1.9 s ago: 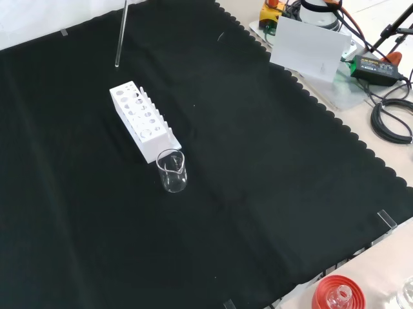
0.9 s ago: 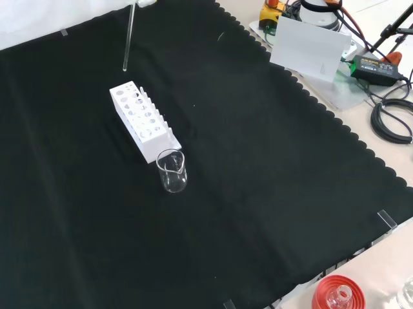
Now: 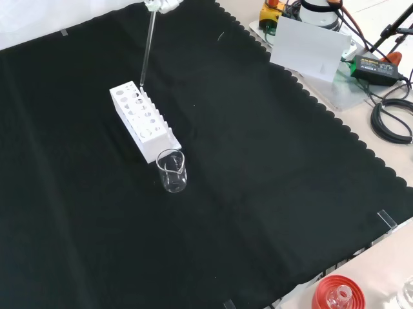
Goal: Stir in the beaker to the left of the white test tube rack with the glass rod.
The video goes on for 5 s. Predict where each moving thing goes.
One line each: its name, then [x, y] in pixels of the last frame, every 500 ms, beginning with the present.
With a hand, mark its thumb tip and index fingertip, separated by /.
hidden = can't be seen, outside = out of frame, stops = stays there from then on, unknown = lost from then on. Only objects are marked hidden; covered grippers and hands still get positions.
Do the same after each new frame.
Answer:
glass rod: [150, 36] [178, 48] [194, 71] [195, 81] [192, 87] [188, 93] [183, 98] [176, 102] [170, 106] [167, 111] [164, 130]
white five-fingered robot hand: [149, 7]/[152, 0] [179, 17]/[183, 7] [194, 41]/[198, 31] [196, 50]/[201, 41] [192, 58]/[197, 49] [187, 65]/[191, 56] [181, 72]/[185, 64] [174, 77]/[178, 69] [167, 82]/[170, 74] [163, 89]/[166, 81] [161, 110]/[162, 104]

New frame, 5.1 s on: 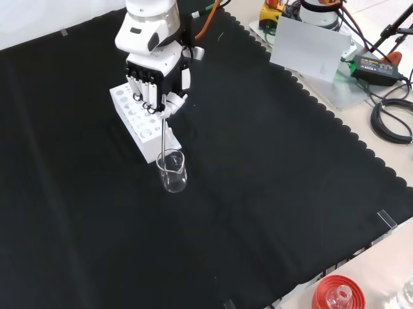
glass rod: [163, 134] [164, 140] [170, 136] [175, 138] [177, 140] [166, 140] [169, 131] [174, 135] [165, 144] [162, 136] [168, 133]
white five-fingered robot hand: [160, 115]/[161, 108] [161, 121]/[162, 115] [166, 117]/[168, 111] [172, 119]/[173, 113] [174, 120]/[175, 114] [162, 119]/[163, 113] [166, 111]/[167, 105] [170, 115]/[171, 108] [160, 124]/[161, 118] [158, 117]/[159, 111] [163, 112]/[165, 105]

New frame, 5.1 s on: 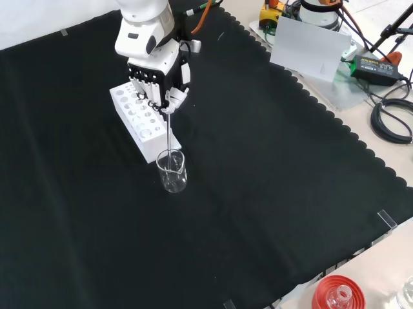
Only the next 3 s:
glass rod: [169, 132] [163, 135] [158, 137] [160, 139] [168, 139] [170, 139] [163, 138]
white five-fingered robot hand: [165, 111]/[166, 104] [158, 115]/[158, 109] [151, 119]/[151, 113] [154, 120]/[154, 114] [163, 120]/[164, 114] [166, 120]/[167, 114] [159, 119]/[159, 113]

